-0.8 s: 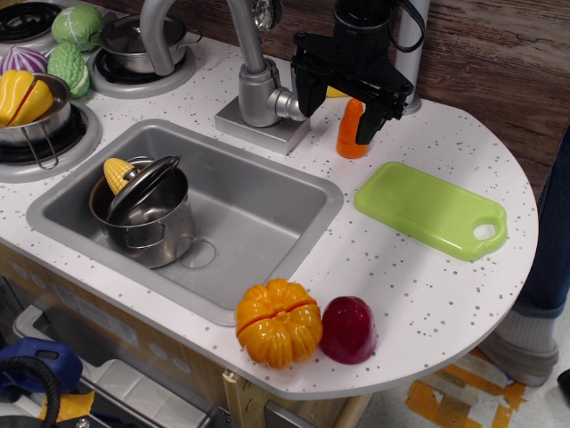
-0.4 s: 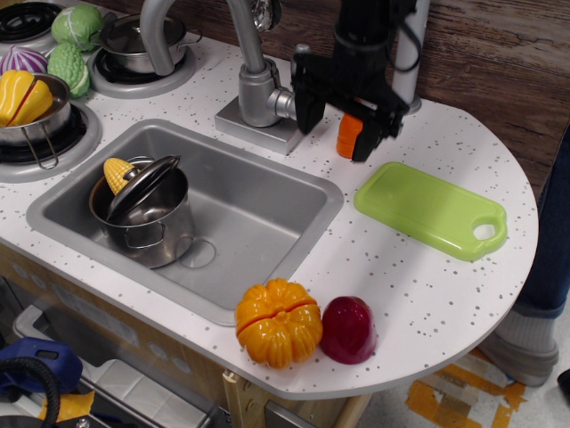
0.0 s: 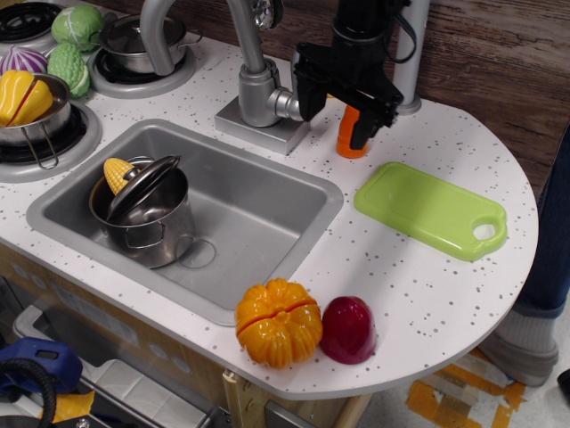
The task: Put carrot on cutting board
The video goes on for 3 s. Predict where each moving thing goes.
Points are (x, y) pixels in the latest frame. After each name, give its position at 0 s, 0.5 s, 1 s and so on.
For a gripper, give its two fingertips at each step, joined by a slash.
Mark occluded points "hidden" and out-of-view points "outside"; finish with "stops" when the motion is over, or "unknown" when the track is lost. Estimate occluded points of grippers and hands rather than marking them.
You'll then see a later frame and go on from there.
orange toy carrot: (352, 130) (352, 130) (352, 130) (352, 131) (358, 104) (370, 101) (383, 149)
black robot gripper: (307, 119)/(356, 149) (320, 114)/(365, 142) (326, 113)/(368, 140) (333, 123)/(367, 142) (346, 101)/(374, 115) (356, 99)/(388, 114) (367, 147)/(403, 161)

